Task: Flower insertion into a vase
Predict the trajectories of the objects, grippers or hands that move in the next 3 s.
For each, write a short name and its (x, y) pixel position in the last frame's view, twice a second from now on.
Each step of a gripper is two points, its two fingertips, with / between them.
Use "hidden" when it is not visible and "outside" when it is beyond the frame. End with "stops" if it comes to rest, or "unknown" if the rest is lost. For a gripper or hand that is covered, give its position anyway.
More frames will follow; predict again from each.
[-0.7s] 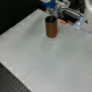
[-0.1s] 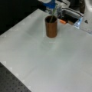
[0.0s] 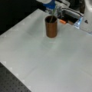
flower with green stems: (55, 7) (54, 11) (55, 13) (56, 13) (57, 12) stops
gripper: (58, 1)/(59, 2) (56, 7)/(57, 7) (53, 10)/(54, 10) (48, 10)/(56, 14) (43, 14)/(54, 19) (48, 14)/(60, 19) (55, 21)/(68, 26)

